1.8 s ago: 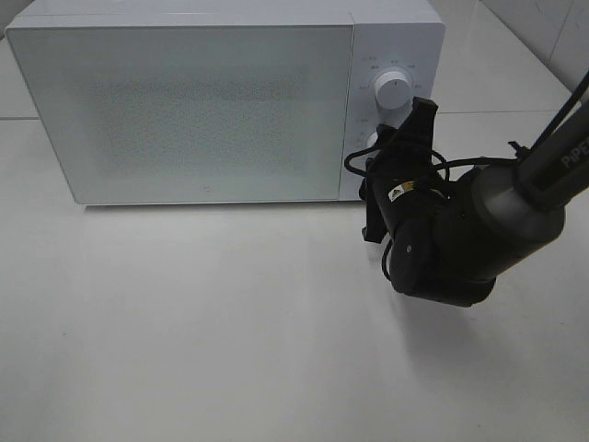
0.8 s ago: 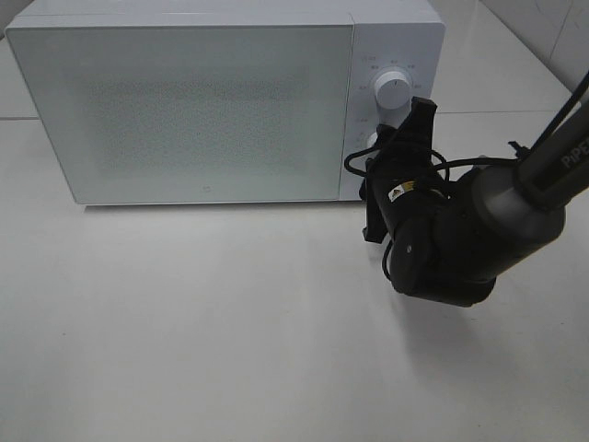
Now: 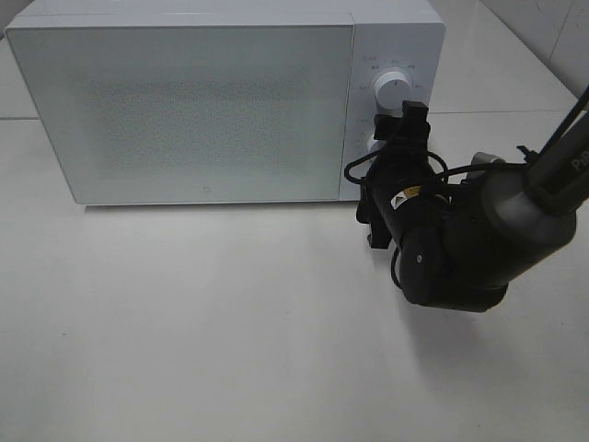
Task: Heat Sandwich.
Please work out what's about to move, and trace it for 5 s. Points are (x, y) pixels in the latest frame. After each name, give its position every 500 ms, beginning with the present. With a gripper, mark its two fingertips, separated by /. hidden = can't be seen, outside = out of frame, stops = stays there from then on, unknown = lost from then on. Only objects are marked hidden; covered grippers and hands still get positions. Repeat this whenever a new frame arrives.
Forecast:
black robot gripper: (384, 121)/(374, 176) (375, 142)/(383, 207) (359, 169)/(360, 227) (337, 202)/(315, 240) (386, 258)/(358, 293) (433, 299)/(406, 321) outside outside outside outside outside

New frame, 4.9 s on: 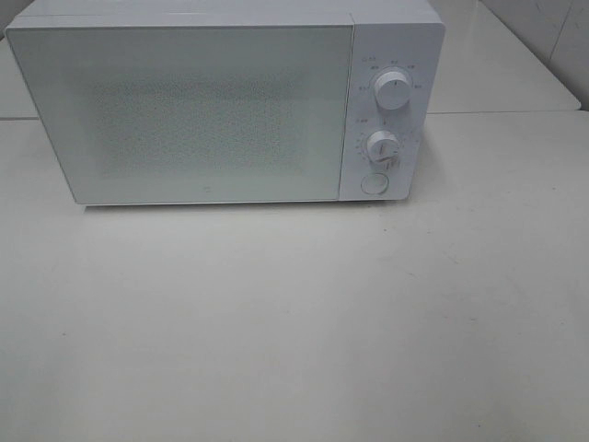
black robot gripper: outside outside (569, 90)/(563, 113) (539, 92)/(533, 113) (503, 127)/(499, 144) (428, 188)/(426, 202) (385, 203)/(383, 214) (391, 193)/(387, 206) (407, 185)/(405, 201) (420, 201)/(420, 213) (419, 207)/(419, 218)

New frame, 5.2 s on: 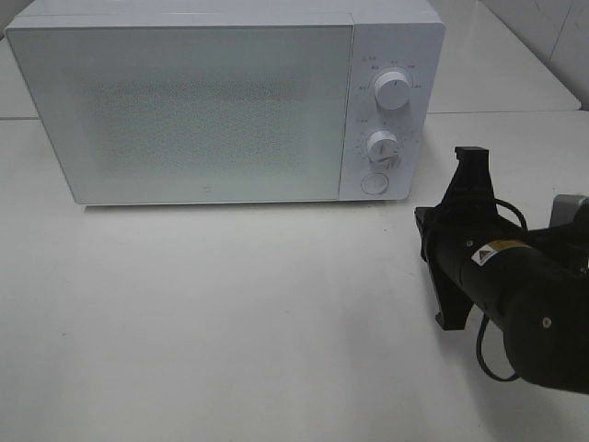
white microwave door: (191, 114) (191, 114) (191, 114) (191, 114) (191, 114) (181, 133) (169, 156) (132, 189) (108, 201) stops
black robot gripper: (419, 210)/(419, 220) (393, 191)/(393, 201) (374, 184)/(374, 193) (375, 179)/(375, 188) (373, 180)/(373, 188) (372, 179)/(372, 187) (371, 178)/(371, 186) (371, 178)/(371, 186) (371, 177)/(371, 185) (373, 184)/(372, 194) (377, 196)/(375, 208)

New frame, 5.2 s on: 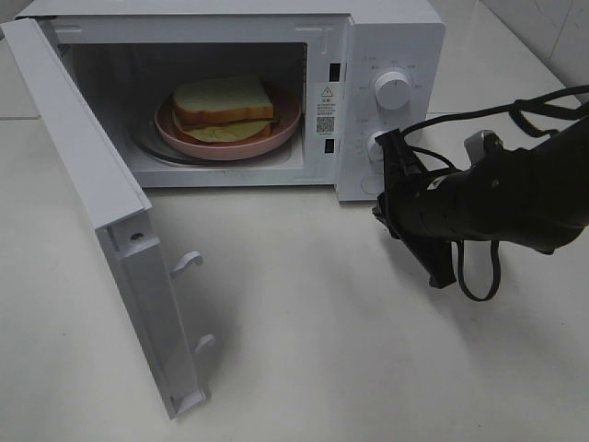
black robot gripper: (378, 202)/(375, 214) (368, 239)/(364, 252) (364, 283)/(365, 298) (384, 276)/(394, 297) (403, 275)/(422, 295) (412, 284)/(429, 293) (416, 282)/(432, 288) (377, 259)/(392, 264) (319, 219)/(332, 224) (275, 186)/(286, 195) (244, 166)/(250, 182)

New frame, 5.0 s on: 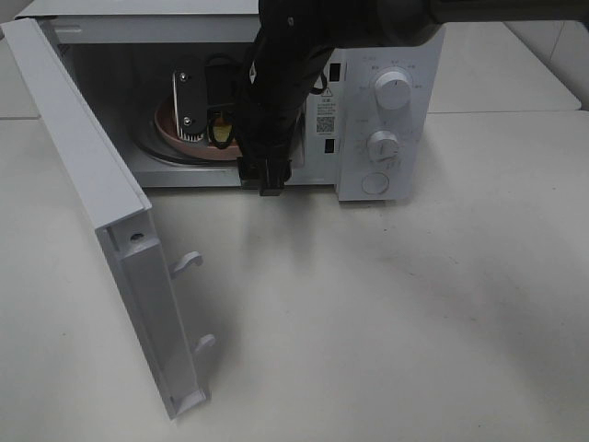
pink plate with sandwich: (228, 120) (228, 120) (228, 120) (228, 120) (228, 120) (228, 121) (227, 128) (233, 140) (253, 153) (286, 171) (370, 201)
black robot gripper: (244, 166)/(250, 182) (240, 157)/(243, 177) (236, 148)/(236, 172) (236, 147)/(236, 165) (236, 146)/(236, 158) (236, 149)/(236, 160) (237, 156)/(237, 167) (255, 169)/(255, 181) (294, 185)/(294, 197) (347, 206)/(347, 218) (450, 240)/(450, 254)

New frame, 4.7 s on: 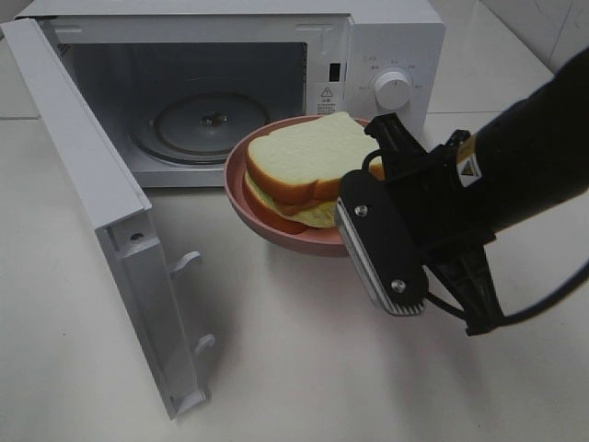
pink plate with sandwich: (320, 184) (410, 207) (518, 210) (582, 210) (584, 236) (587, 266) (587, 277) stops
black robot gripper: (388, 221)/(388, 234) (493, 248)/(493, 261) (582, 251)/(582, 264) outside (539, 262)/(536, 272) (552, 277)/(547, 287) (562, 287)/(555, 298) (566, 281)/(549, 297) (552, 262)/(526, 277) (555, 245)/(526, 259) (587, 246)/(565, 254)

